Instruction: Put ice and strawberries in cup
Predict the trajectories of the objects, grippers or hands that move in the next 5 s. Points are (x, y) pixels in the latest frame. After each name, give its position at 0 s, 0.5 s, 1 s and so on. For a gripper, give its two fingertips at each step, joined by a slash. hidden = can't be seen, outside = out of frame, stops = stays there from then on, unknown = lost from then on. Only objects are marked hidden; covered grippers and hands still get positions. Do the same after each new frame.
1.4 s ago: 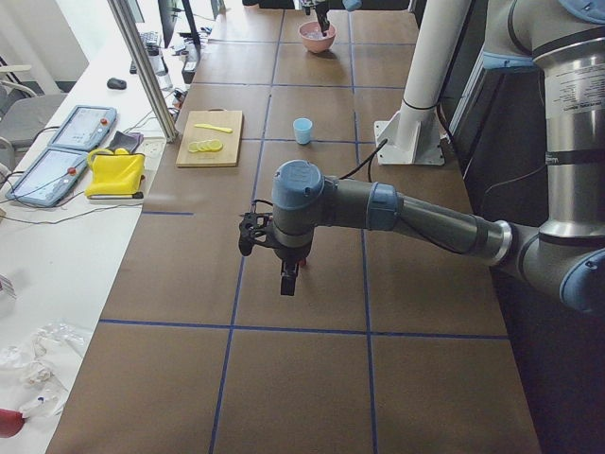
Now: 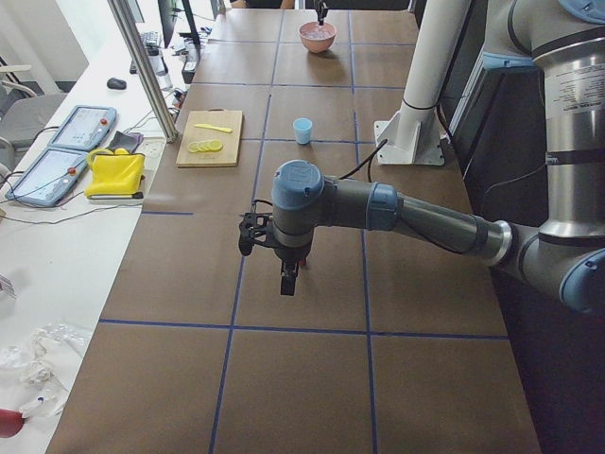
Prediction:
clear ice cube: (321, 25) (313, 51) (305, 78) (301, 99) (302, 111) (302, 118) hidden hidden hidden hidden hidden
robot's left gripper: (288, 291)/(292, 257) (290, 292)/(294, 258) (291, 294)/(294, 260) (291, 296)/(294, 261) (291, 297)/(295, 262) (291, 297)/(294, 262) (290, 295)/(293, 261) (288, 280)/(291, 248) (292, 258)/(292, 229) (301, 254)/(298, 230) (302, 260)/(299, 237)
robot's right gripper: (319, 23)/(318, 21) (296, 25)/(294, 23) (293, 66)/(293, 64) (301, 107)/(301, 104) (301, 117)/(301, 114) (302, 118)/(302, 114) (303, 119)/(303, 109) (299, 97)/(298, 86) (290, 67)/(288, 57) (286, 41)/(283, 32) (287, 30)/(284, 21)

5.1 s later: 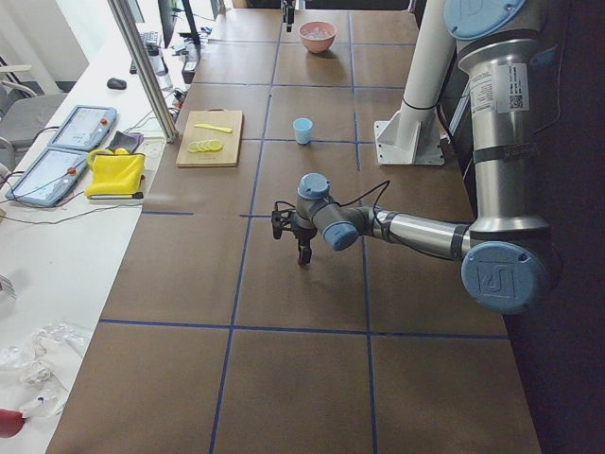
red strawberry: (302, 261) hidden hidden hidden hidden (302, 261) (302, 259) (302, 257) (300, 232) (297, 190) (296, 149)
robot's left gripper: (302, 262)/(299, 239) (302, 269)/(299, 246) (301, 269)/(298, 247) (302, 268)/(298, 247) (302, 268)/(298, 248) (301, 267)/(299, 250) (301, 266)/(299, 252) (300, 260)/(299, 252) (304, 228)/(303, 220) (298, 170)/(297, 164) (296, 129)/(294, 124)
robot's right gripper: (287, 30)/(284, 21) (287, 30)/(284, 21) (288, 30)/(284, 21) (288, 30)/(284, 21) (287, 30)/(284, 21) (287, 30)/(284, 21) (287, 30)/(284, 21) (286, 30)/(284, 21) (287, 27)/(284, 18) (291, 16)/(288, 7) (297, 3)/outside

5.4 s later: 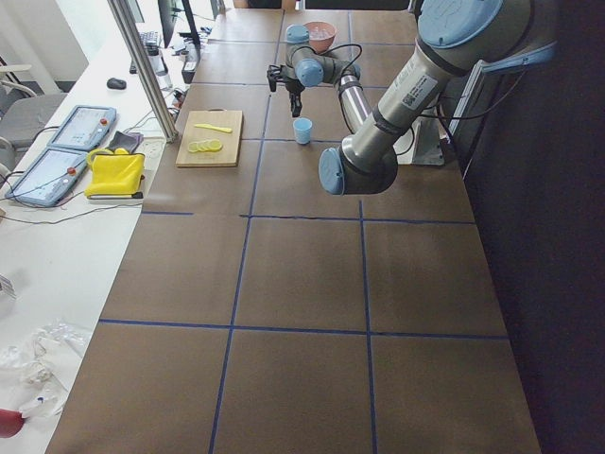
robot's left gripper: (295, 117)/(294, 112) (299, 121)/(298, 116) (302, 124)/(301, 118) (303, 126)/(300, 111) (290, 130)/(288, 115) (274, 163)/(277, 146) (255, 217)/(265, 196) (253, 288)/(264, 259) (273, 327)/(280, 292) (277, 332)/(284, 298) (273, 336)/(280, 301)

